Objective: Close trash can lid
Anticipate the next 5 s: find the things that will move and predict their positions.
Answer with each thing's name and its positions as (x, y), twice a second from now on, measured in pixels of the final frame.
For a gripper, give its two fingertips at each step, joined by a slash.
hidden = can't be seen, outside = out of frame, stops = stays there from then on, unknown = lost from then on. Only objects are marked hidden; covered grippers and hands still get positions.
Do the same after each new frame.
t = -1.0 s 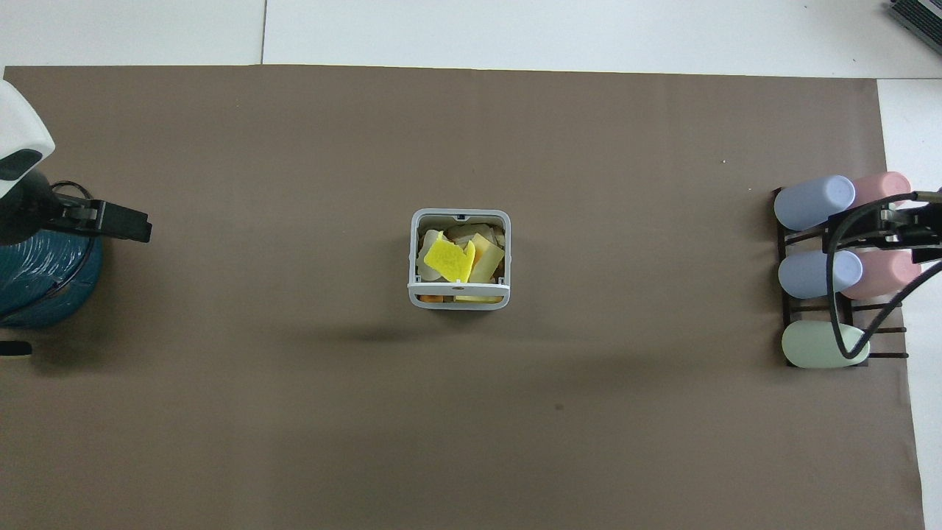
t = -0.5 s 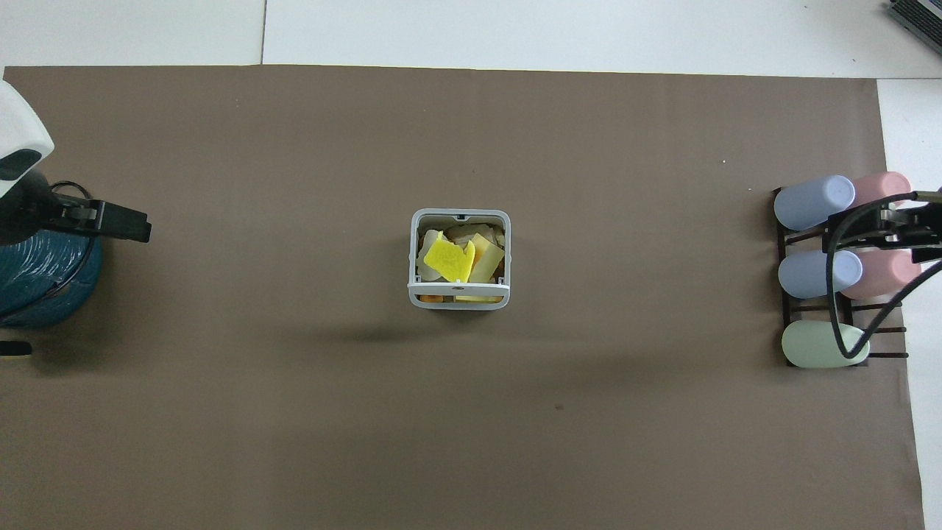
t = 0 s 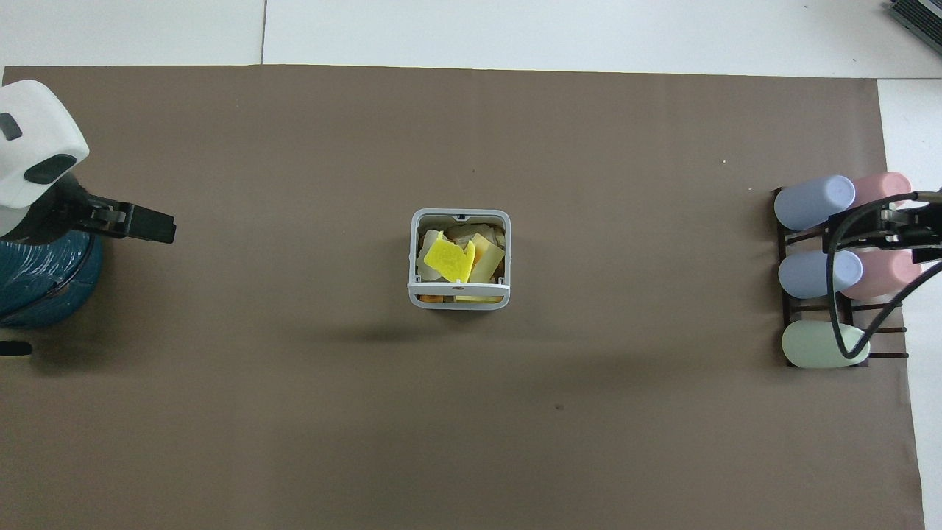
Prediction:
white trash can lid: (459, 293) (459, 293) (459, 293) (459, 293) (460, 281) (461, 265) stops
robot's left gripper: (170, 231)/(93, 219) (302, 261)/(228, 247) (416, 315)/(349, 304) (445, 313)/(421, 310) (447, 281)/(446, 281) (446, 243)/(445, 243) (451, 233)/(450, 233) (456, 229)/(455, 229) (462, 225)/(461, 225) (467, 231)/(466, 231) (399, 244)/(394, 244)

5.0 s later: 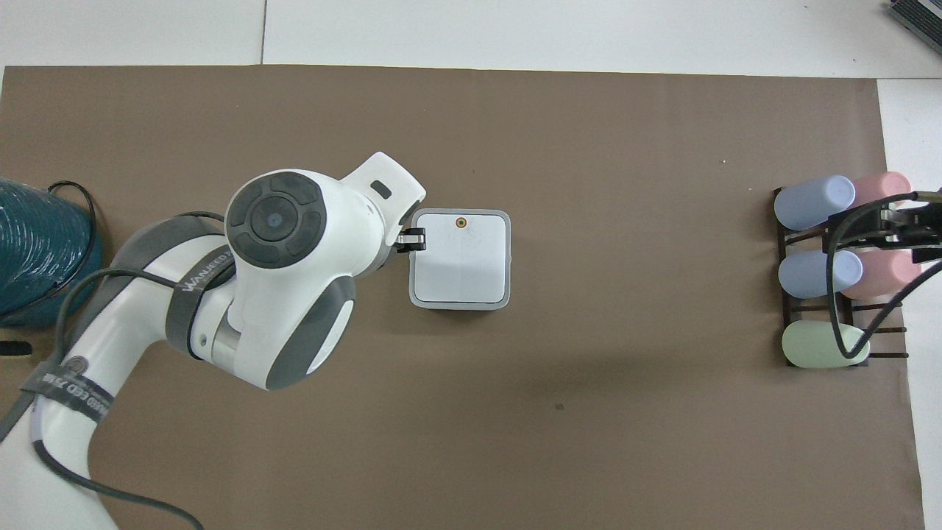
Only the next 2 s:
robot's left gripper: (394, 244)/(389, 244) (280, 231)/(232, 228) (162, 211)/(88, 207) (97, 196)/(14, 190) (88, 219)/(5, 215)

